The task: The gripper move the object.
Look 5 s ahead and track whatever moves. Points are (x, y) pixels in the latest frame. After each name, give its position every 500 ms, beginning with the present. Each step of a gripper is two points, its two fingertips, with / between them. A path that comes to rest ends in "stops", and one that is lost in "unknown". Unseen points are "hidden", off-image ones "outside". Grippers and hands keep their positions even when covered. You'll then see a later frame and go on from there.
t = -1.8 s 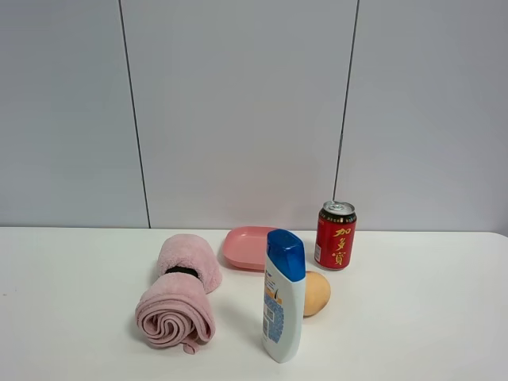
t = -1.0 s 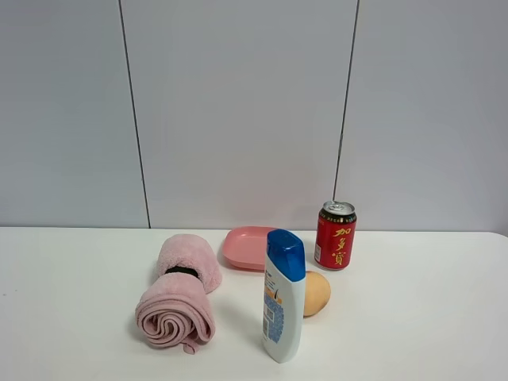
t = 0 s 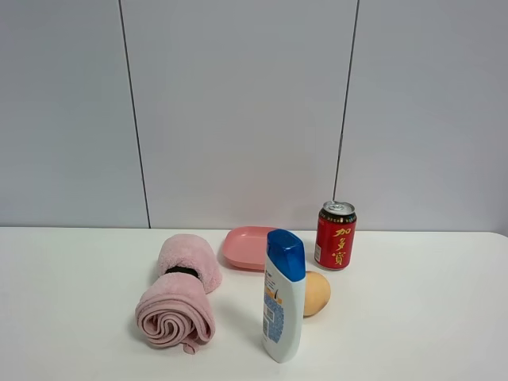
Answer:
black gripper: outside outside outside (473, 133)/(506, 123) (409, 160)/(453, 150) (342, 190)/(395, 178) (320, 208)/(375, 196) (315, 223)/(368, 210) (310, 238)/(361, 224) (313, 239)/(358, 227) (317, 240)/(359, 229)

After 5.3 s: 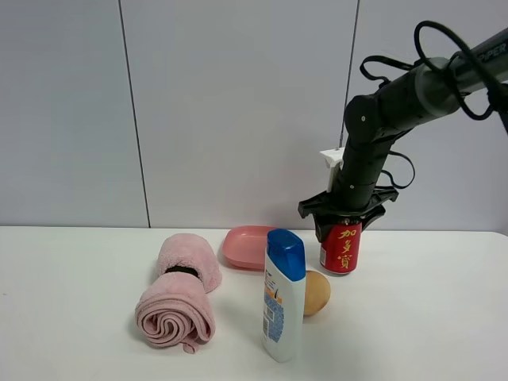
red drink can: (341, 240) (312, 141) (206, 118) (115, 201) (102, 246) (103, 263) (99, 274) (99, 281) (104, 285) stops
black gripper: (321, 241)/(362, 230) (288, 142)/(335, 128) (180, 119)/(229, 103) (88, 209)/(133, 191) (77, 259)/(116, 238) (79, 278)/(116, 254) (75, 291)/(112, 266) (76, 299)/(113, 273) (82, 303)/(115, 276) (83, 305)/(116, 278) (82, 288)/(114, 263)

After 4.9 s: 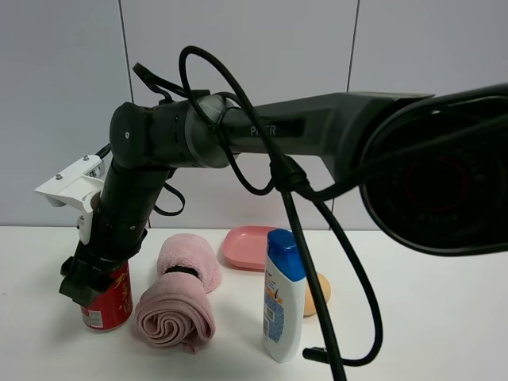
black gripper: (83, 305)/(116, 278) (81, 236)/(109, 216) (79, 167)/(102, 154) (179, 36)/(193, 13) outside outside outside outside outside outside outside

